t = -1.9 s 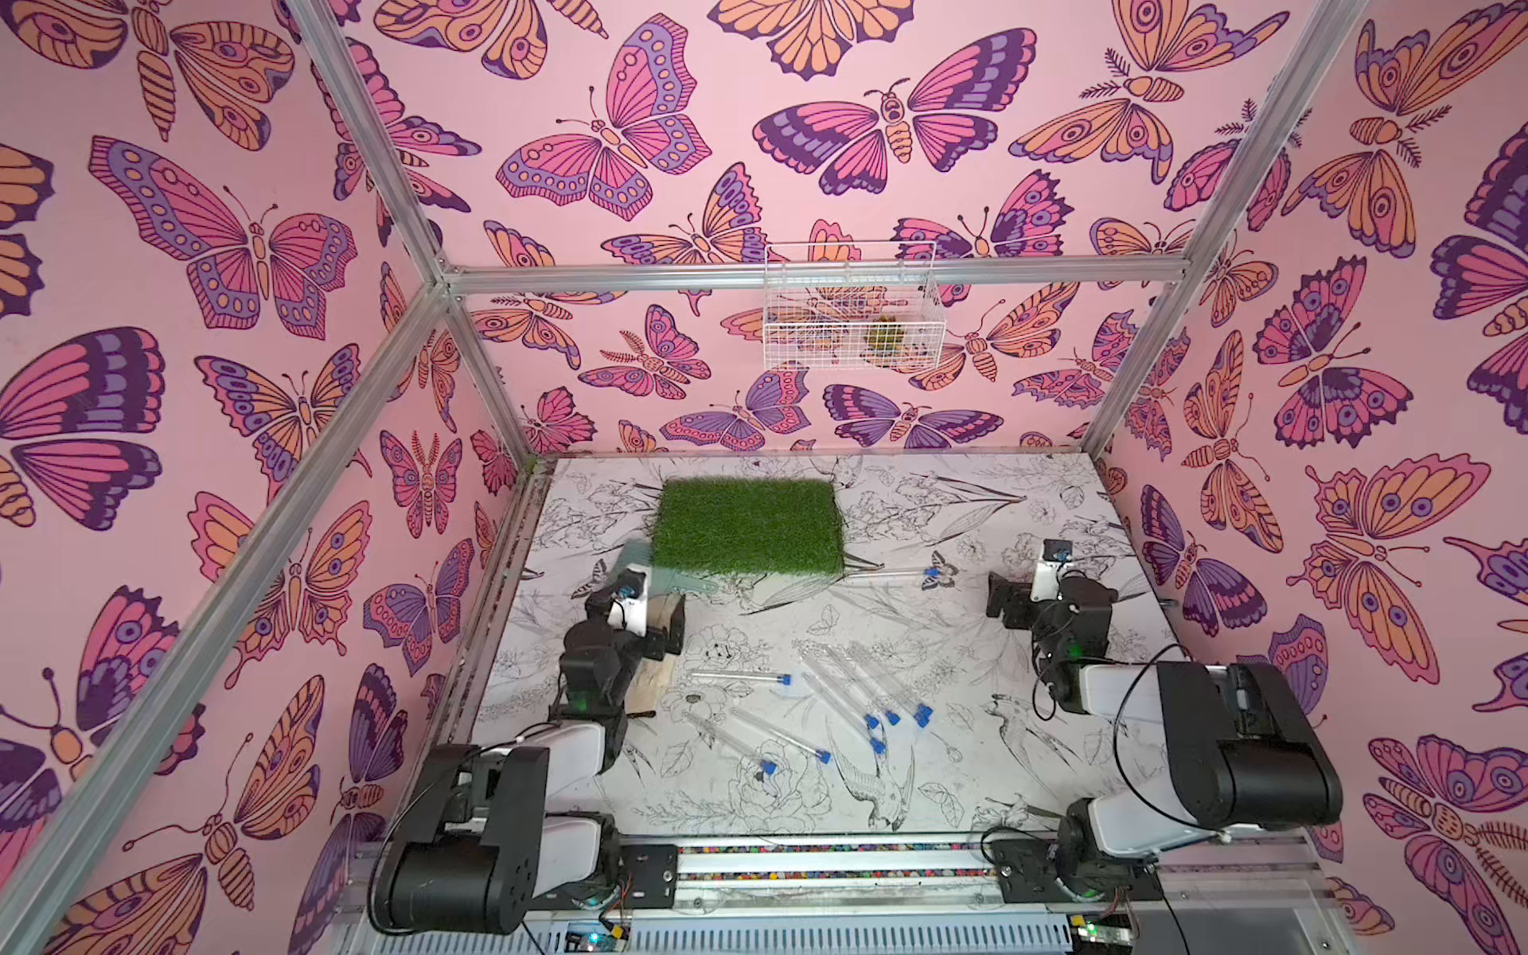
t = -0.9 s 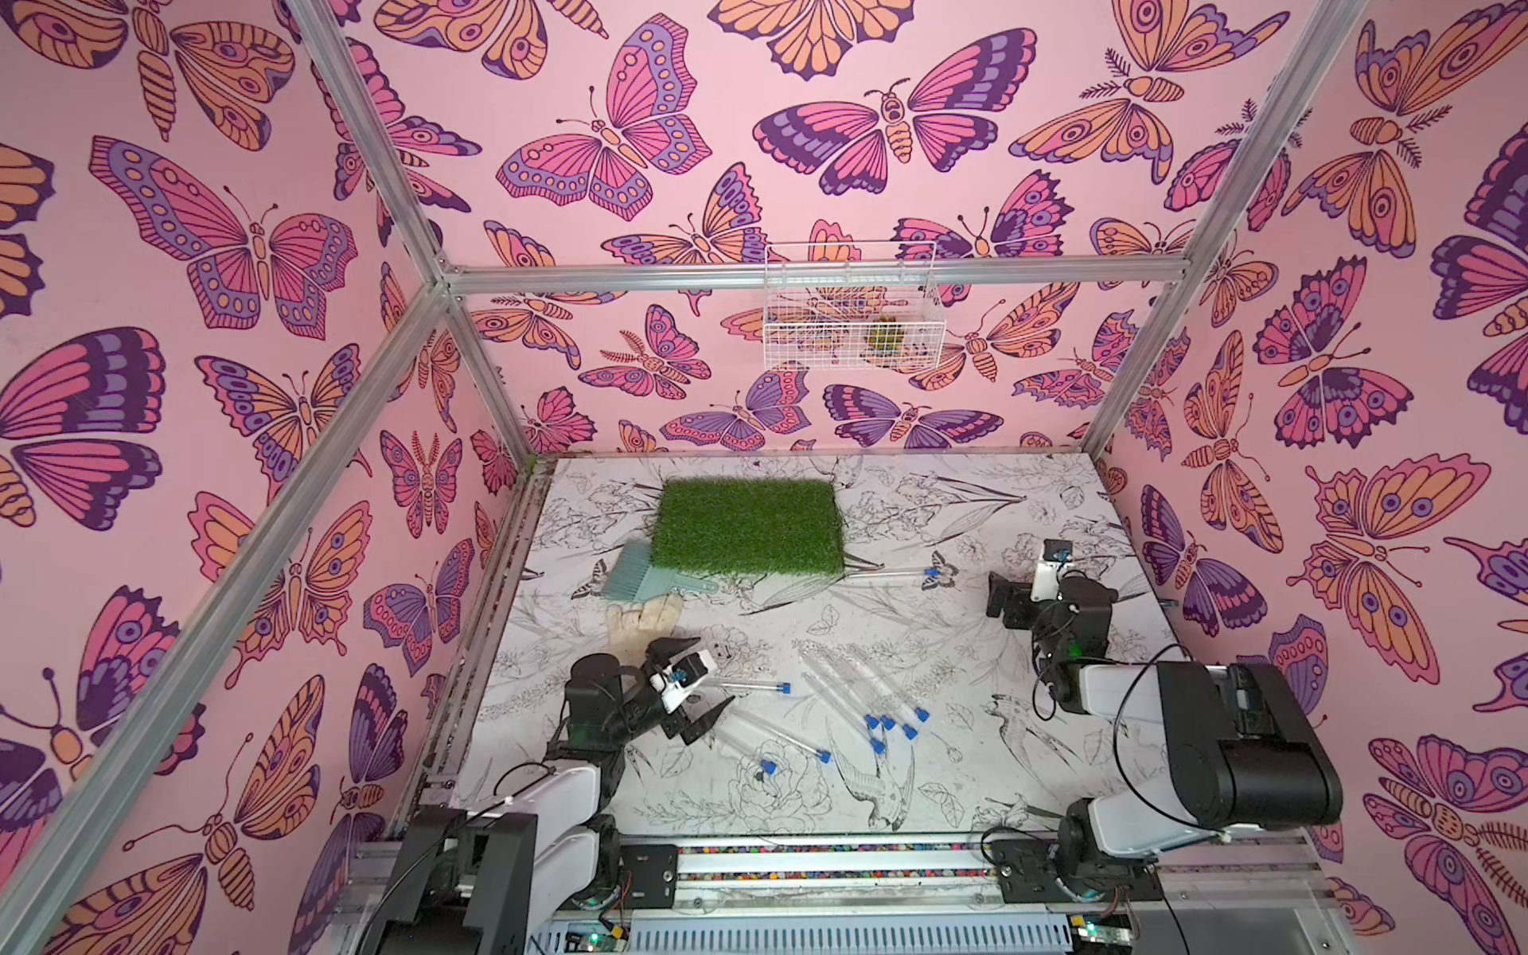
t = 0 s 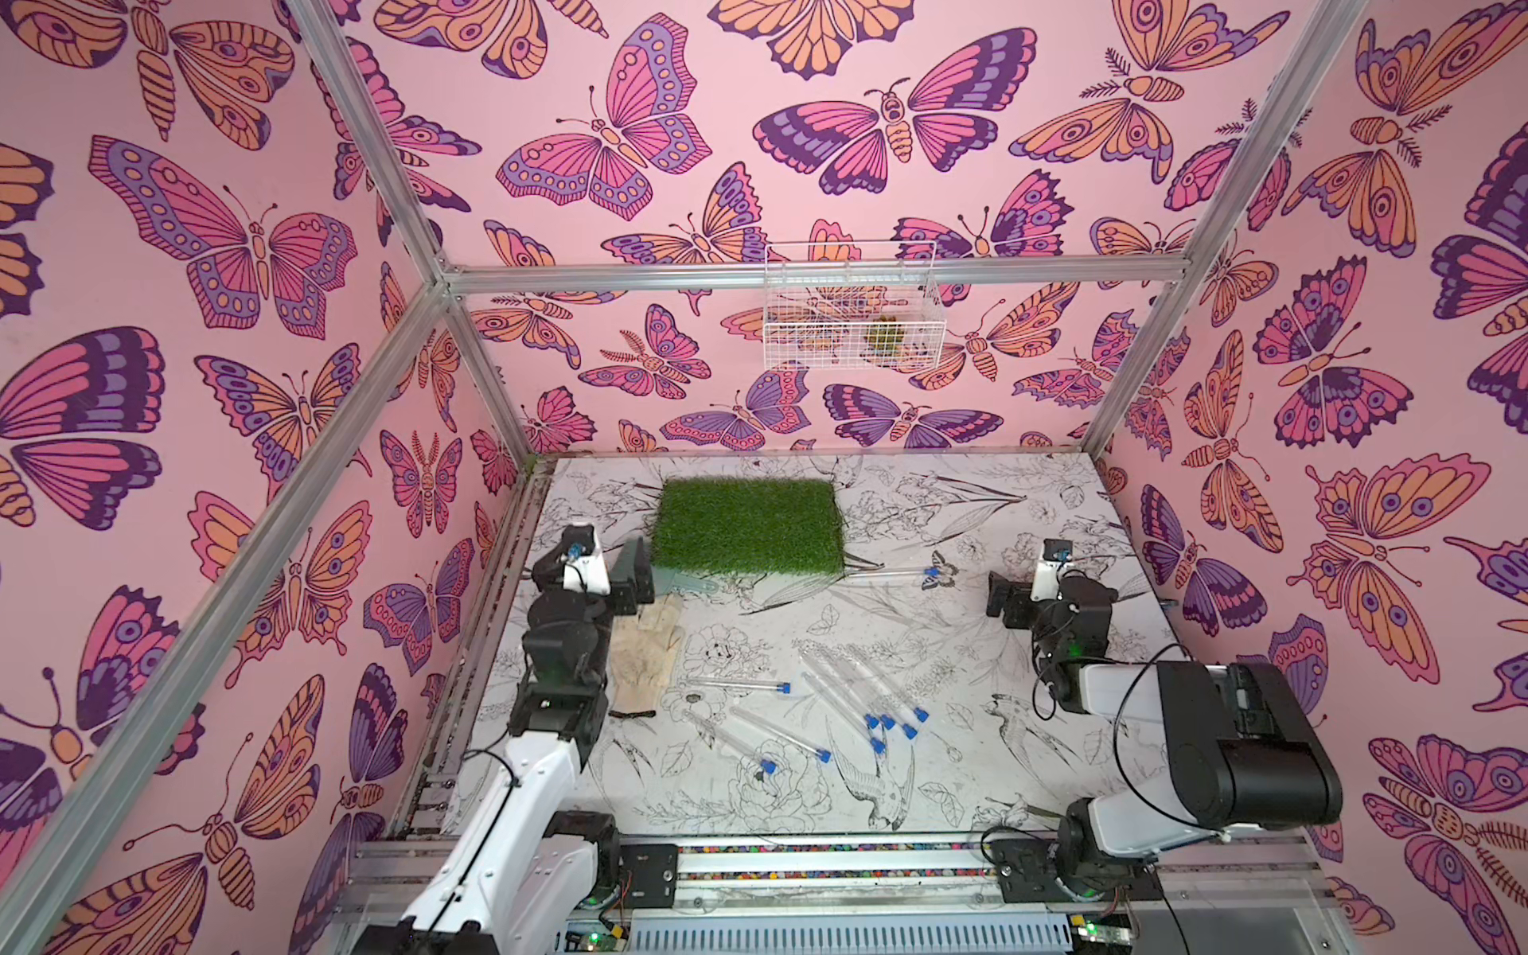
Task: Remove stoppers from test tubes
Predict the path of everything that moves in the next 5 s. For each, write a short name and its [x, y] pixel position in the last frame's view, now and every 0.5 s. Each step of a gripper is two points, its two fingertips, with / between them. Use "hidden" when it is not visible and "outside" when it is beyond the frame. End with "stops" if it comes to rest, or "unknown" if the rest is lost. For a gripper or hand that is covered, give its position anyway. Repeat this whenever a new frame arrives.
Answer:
robot's left gripper: [571, 547]/[640, 547] [594, 550]/[669, 537] [594, 568]/[669, 559] [623, 583]/[694, 587] [637, 579]/[701, 569] [659, 616]/[717, 602] [659, 631]/[717, 617] [659, 633]/[717, 620] [659, 634]/[717, 621] stops
robot's right gripper: [991, 576]/[1047, 578] [991, 576]/[1047, 578] [991, 576]/[1047, 578] [992, 571]/[1048, 573] [889, 527]/[939, 523] [880, 602]/[918, 571] [874, 585]/[902, 550] [883, 589]/[912, 557] [885, 590]/[912, 562] [892, 605]/[914, 584] [896, 611]/[908, 598]

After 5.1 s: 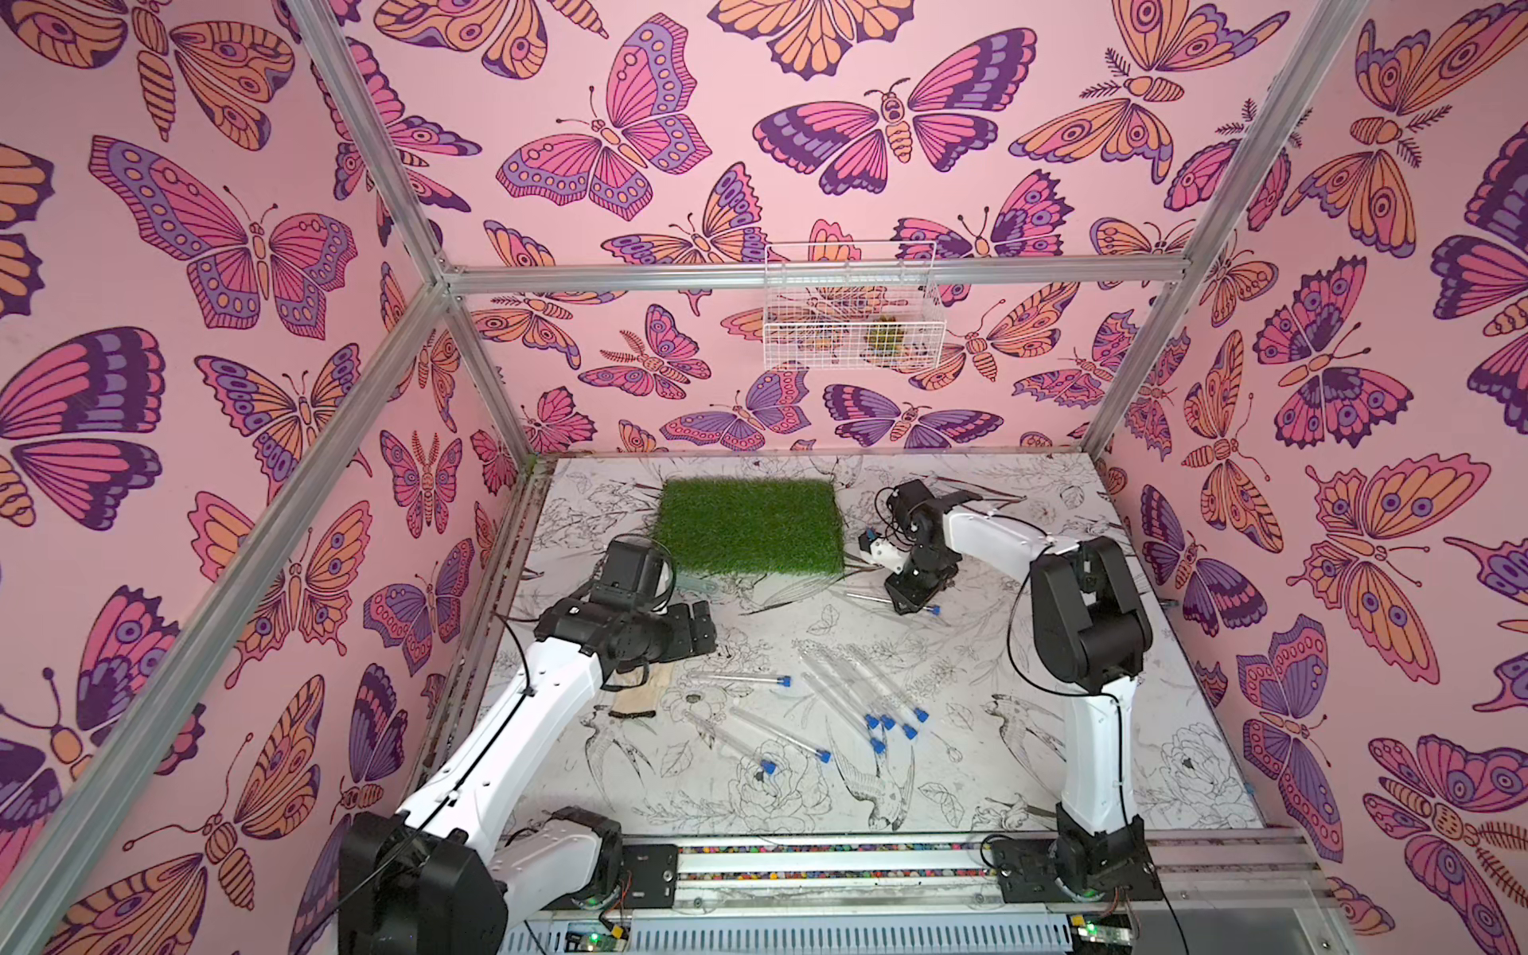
clear test tube: [895, 594] [897, 600] [898, 602] [898, 602] [898, 602] [898, 602] [900, 606] [898, 600] [895, 602] [867, 590] [848, 585]
blue stopper: [933, 609] [930, 623] [929, 626] [929, 626] [929, 626] [929, 628] [926, 635] [920, 633] [917, 640] [888, 633] [869, 635]
robot's left gripper: [655, 646]/[714, 632] [654, 649]/[712, 633] [657, 652]/[714, 634] [674, 646]/[727, 626] [669, 644]/[723, 624] [668, 648]/[721, 628] [665, 653]/[718, 633] [667, 652]/[720, 630] [686, 644]/[734, 620] [712, 623]/[754, 599] [742, 602]/[776, 581]
robot's right gripper: [897, 612]/[909, 601] [903, 617]/[911, 610] [900, 615]/[907, 609] [897, 618]/[923, 601] [891, 608]/[911, 596] [898, 614]/[909, 606] [900, 618]/[906, 613] [896, 610]/[902, 607] [892, 615]/[899, 612] [870, 605]/[876, 603] [851, 602]/[855, 600]

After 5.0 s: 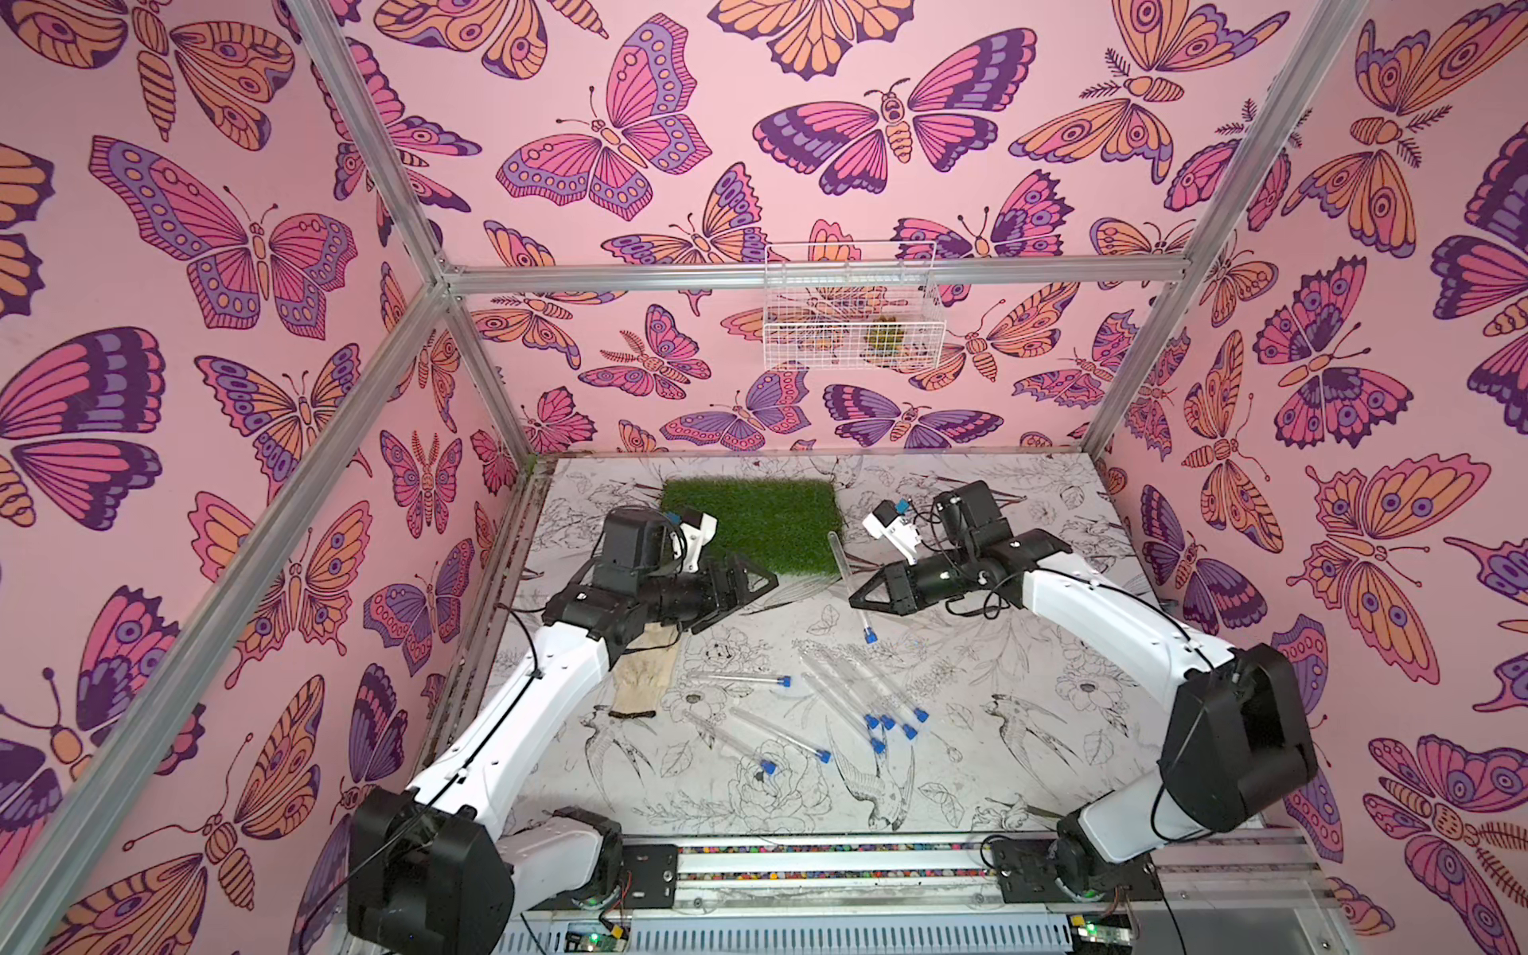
clear test tube: [848, 585] [825, 613] [820, 622] [814, 630] [812, 635] [797, 642] [779, 624] stops
blue stopper: [869, 635] [854, 668] [848, 675] [843, 683] [836, 688] [824, 692] [816, 668] [818, 661] stops
robot's left gripper: [742, 602]/[776, 581] [778, 615]/[814, 600] [795, 604]/[817, 594] [799, 600]/[813, 594] [805, 597]/[812, 594] [795, 605]/[800, 603] [770, 594]/[775, 589] [757, 601]/[761, 594] stops
robot's right gripper: [851, 602]/[855, 600] [827, 637]/[830, 635] [818, 649]/[822, 647] [815, 650]/[819, 648] [813, 652]/[816, 650] [806, 641]/[819, 632] [859, 583]/[875, 589] [851, 628]/[863, 640] [814, 641]/[824, 652] [799, 639]/[804, 645] [797, 635]/[802, 641]

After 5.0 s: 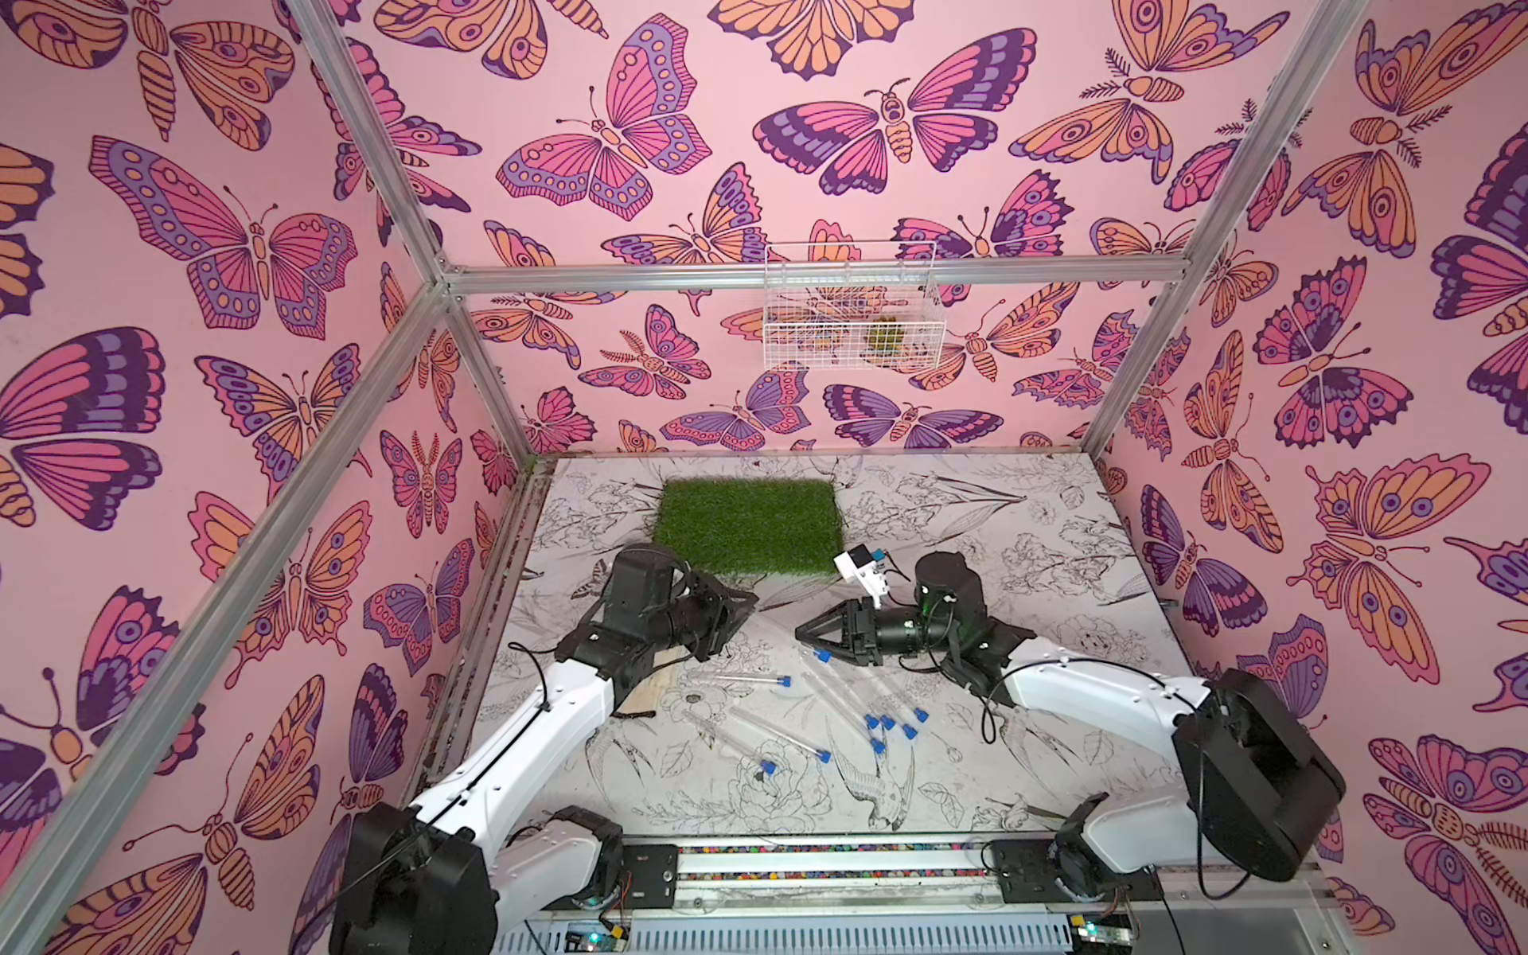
clear test tube: [776, 626] [764, 626] [750, 626] [742, 625] [740, 622] [740, 621] [740, 621] [740, 621] [731, 620] [722, 619] [769, 613]
blue stopper: [824, 654] [814, 646] [803, 637] [797, 632] [795, 629] [795, 628] hidden hidden hidden hidden hidden
robot's left gripper: [753, 605]/[755, 598] [735, 608]/[737, 601] [720, 615]/[721, 607] [714, 612]/[714, 604] [712, 609]/[712, 601] [711, 609]/[711, 601] [711, 610]/[711, 602] [709, 610]/[709, 602] [713, 612]/[713, 604] [710, 616]/[710, 608] [685, 613]/[686, 605]

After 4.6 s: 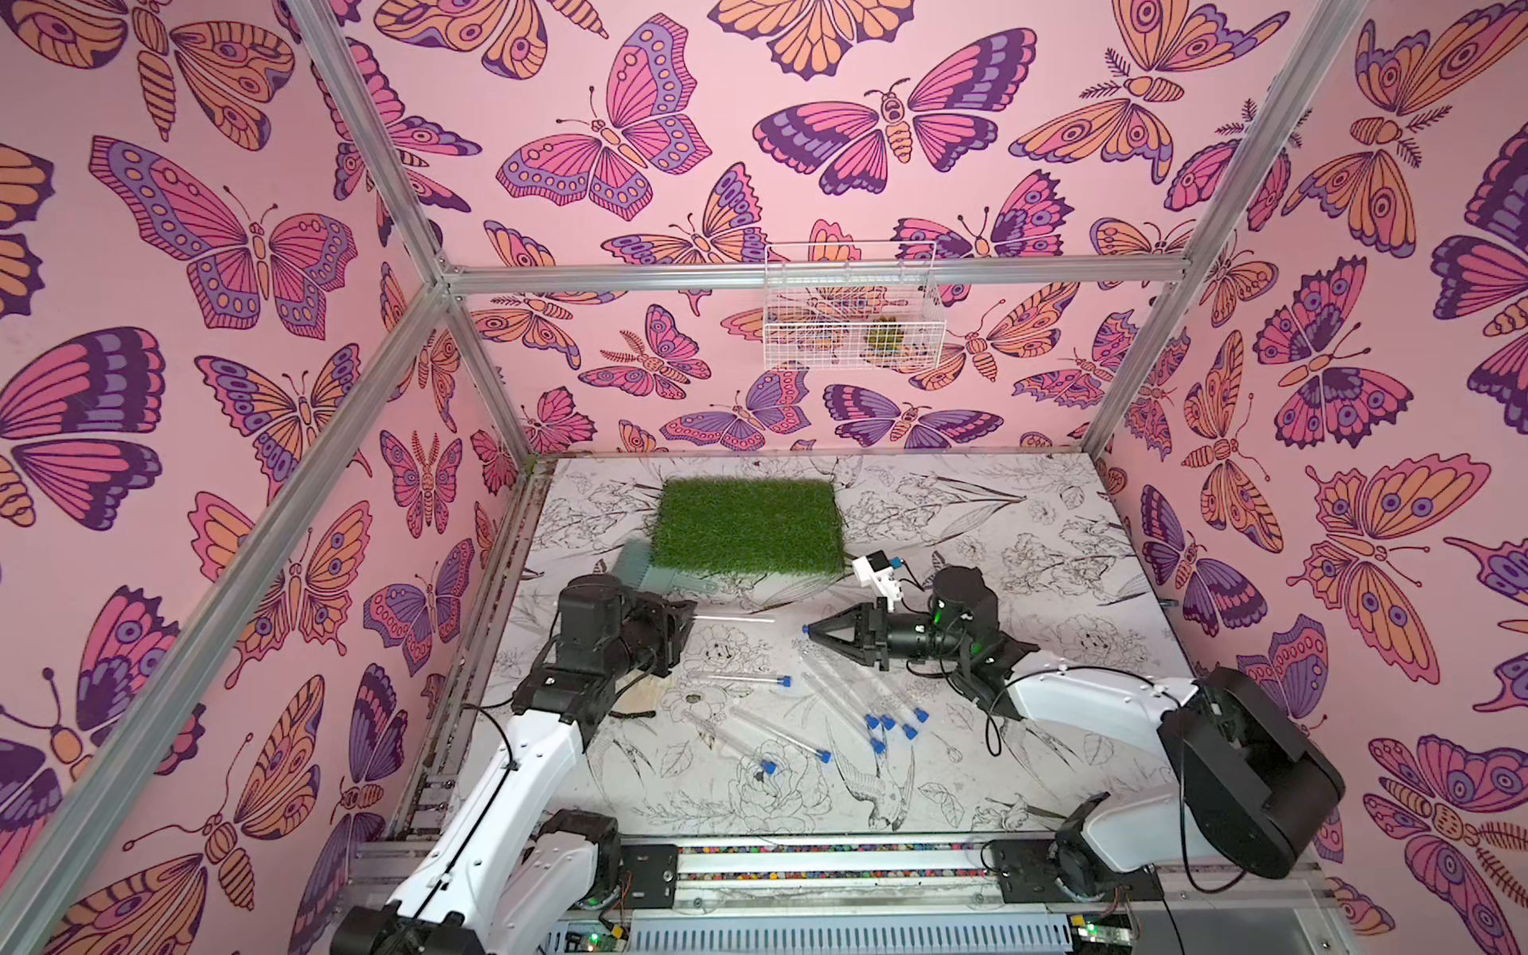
clear test tube: [721, 618] [776, 612] [832, 609] [887, 630] [899, 646] stops
robot's left gripper: [697, 613]/[697, 605] [688, 606]/[689, 598] [820, 588]/[824, 582] [879, 609]/[885, 605] [890, 625]/[896, 621] [895, 630]/[902, 625] [893, 632]/[906, 623] [891, 634]/[904, 625] [878, 632]/[898, 621] [854, 614]/[881, 603] [781, 644]/[807, 631]
robot's right gripper: [809, 633]/[810, 636] [839, 627]/[841, 630] [933, 666]/[939, 667] [947, 684]/[954, 685] [935, 672]/[942, 673] [924, 662]/[931, 663] [918, 662]/[932, 664] [915, 653]/[939, 656] [912, 652]/[944, 655] [908, 673]/[936, 669] [887, 691]/[905, 683]

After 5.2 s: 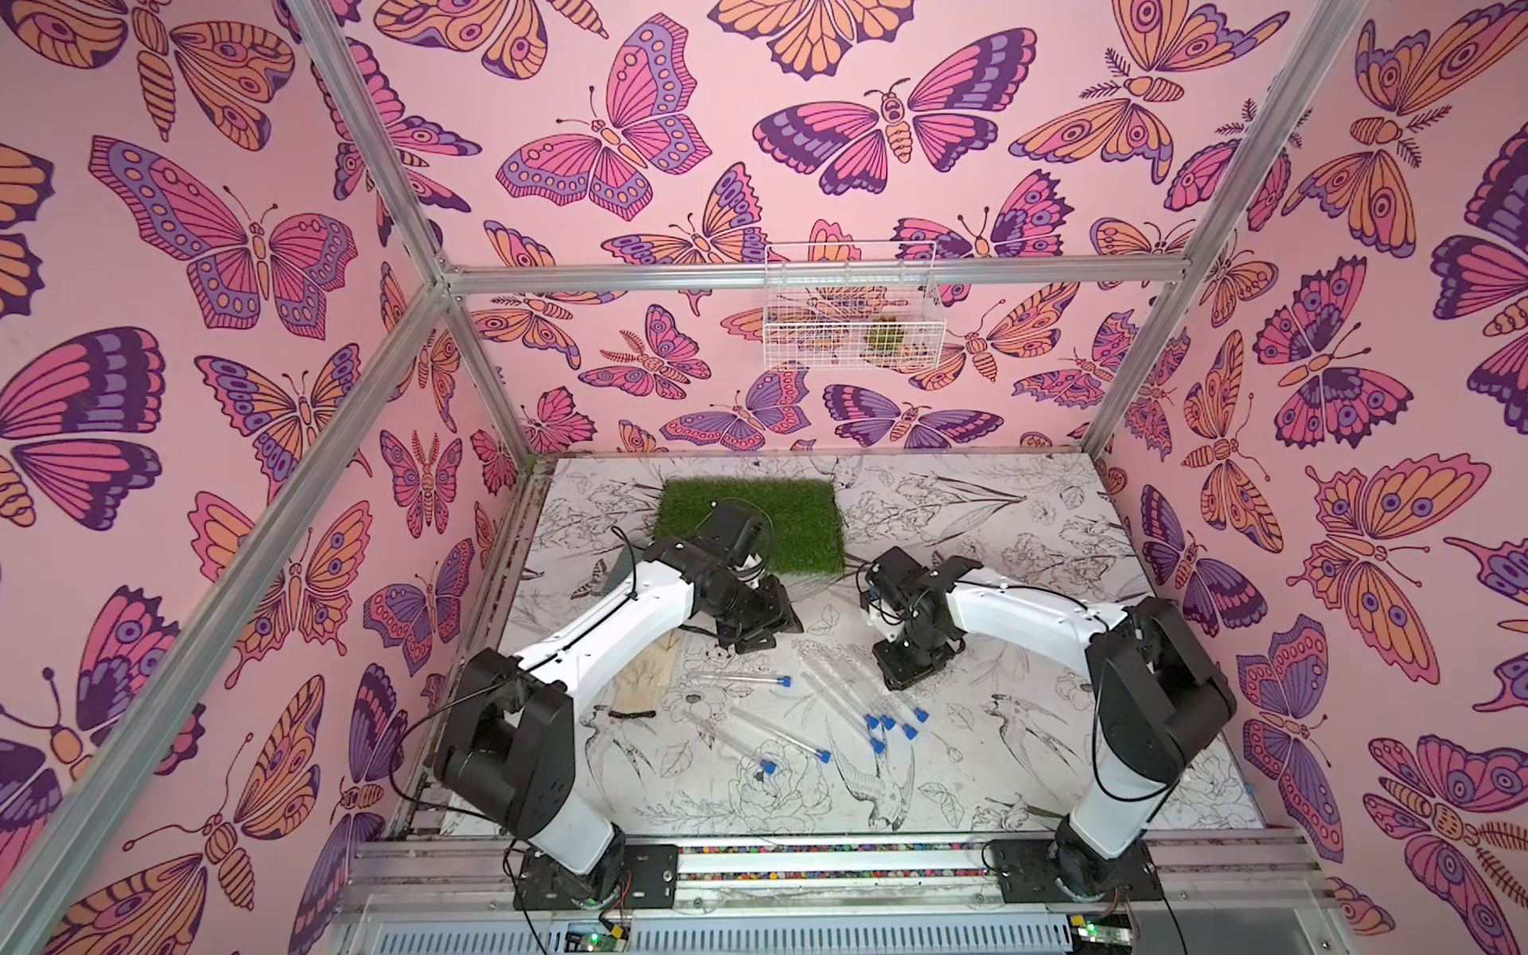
clear test tube with blue stopper: [888, 680] [888, 680] [888, 680] [886, 676] [879, 664] [871, 652] [859, 640] [836, 635] [824, 630] stops
robot's left gripper: [778, 643]/[804, 630] [774, 654]/[799, 640] [767, 654]/[792, 639] [767, 646]/[791, 631] [770, 634]/[794, 619] [787, 629]/[809, 614] [799, 613]/[819, 599] [804, 600]/[823, 586] [811, 601]/[828, 590] stops
robot's right gripper: [888, 687]/[905, 679] [889, 691]/[905, 682] [893, 691]/[904, 686] [893, 688]/[900, 684] [877, 668]/[884, 664] [877, 660]/[885, 658] [864, 651]/[870, 650] [840, 638]/[844, 638] [820, 643]/[825, 642] stops

